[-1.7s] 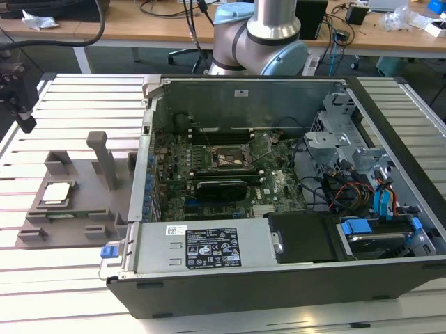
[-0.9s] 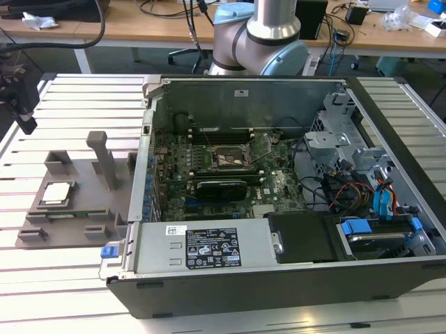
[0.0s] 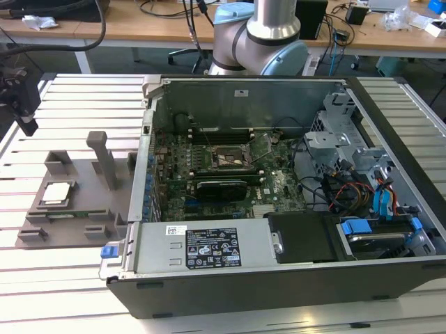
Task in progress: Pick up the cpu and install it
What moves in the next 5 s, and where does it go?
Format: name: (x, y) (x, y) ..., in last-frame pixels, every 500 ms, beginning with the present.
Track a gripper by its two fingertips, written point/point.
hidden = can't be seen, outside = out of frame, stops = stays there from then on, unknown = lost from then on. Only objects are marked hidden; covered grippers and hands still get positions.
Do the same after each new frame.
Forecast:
gripper: (36, 136)/(3, 135) (37, 138)/(4, 137) (38, 140)/(6, 140) (40, 143)/(8, 142) (41, 144)/(9, 144) (42, 146)/(10, 145) (42, 146)/(11, 146) (43, 147)/(12, 147) (44, 148)/(12, 148) stops

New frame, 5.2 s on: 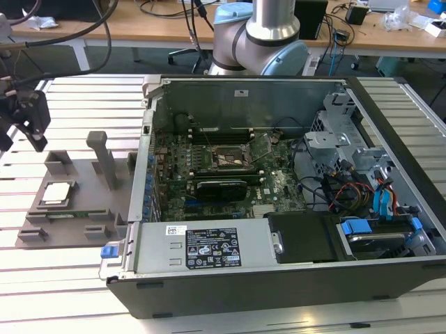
gripper: (45, 151)/(14, 150) (46, 152)/(15, 151) (46, 153)/(16, 152) (47, 154)/(16, 153) (47, 155)/(17, 154) (48, 155)/(18, 155) (48, 156)/(18, 155) (49, 156)/(19, 156) stops

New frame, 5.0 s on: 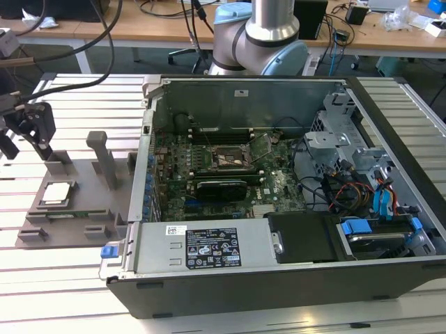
gripper: (50, 159)/(20, 158) (51, 160)/(21, 159) (51, 160)/(21, 160) (51, 161)/(22, 160) (52, 161)/(22, 161) (52, 162)/(23, 161) (53, 163)/(24, 163) (53, 164)/(24, 164) stops

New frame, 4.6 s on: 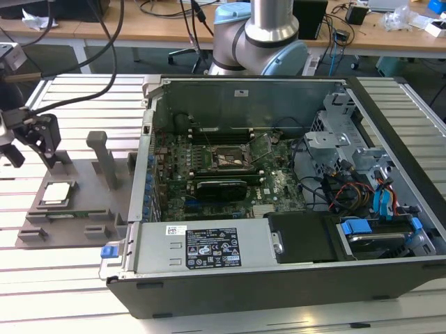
gripper: (55, 166)/(26, 166) (55, 167)/(27, 167) (56, 168)/(27, 167) (56, 169)/(28, 168) (57, 170)/(28, 169) (57, 171)/(29, 170) (58, 172)/(30, 171) (59, 173)/(31, 172) (59, 173)/(31, 173) (60, 175)/(32, 174) (63, 180)/(36, 180)

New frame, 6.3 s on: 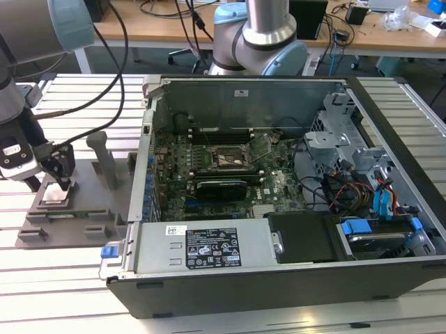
gripper: (69, 188)/(42, 189) (71, 189)/(45, 191) (72, 191)/(45, 192) (72, 193)/(46, 194) (73, 194)/(47, 196) stops

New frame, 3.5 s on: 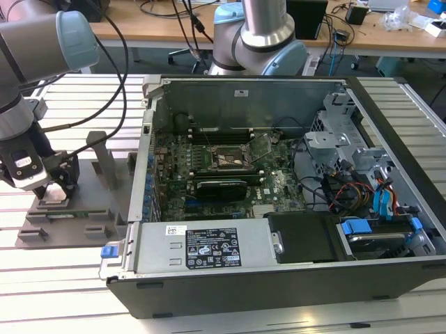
silver square CPU: (56, 192) (55, 191) (54, 190) (53, 189) (52, 188) (49, 184) (45, 180) (42, 176) (39, 173) (36, 169) (33, 165)
gripper: (74, 195)/(48, 197) (72, 196)/(50, 197) (72, 196)/(50, 197) (72, 195)/(49, 197) (70, 191)/(46, 193) (67, 187)/(43, 189) (64, 183)/(40, 185) (63, 181)/(38, 182) (60, 177)/(35, 179) (58, 174)/(33, 175) (55, 169)/(29, 170)

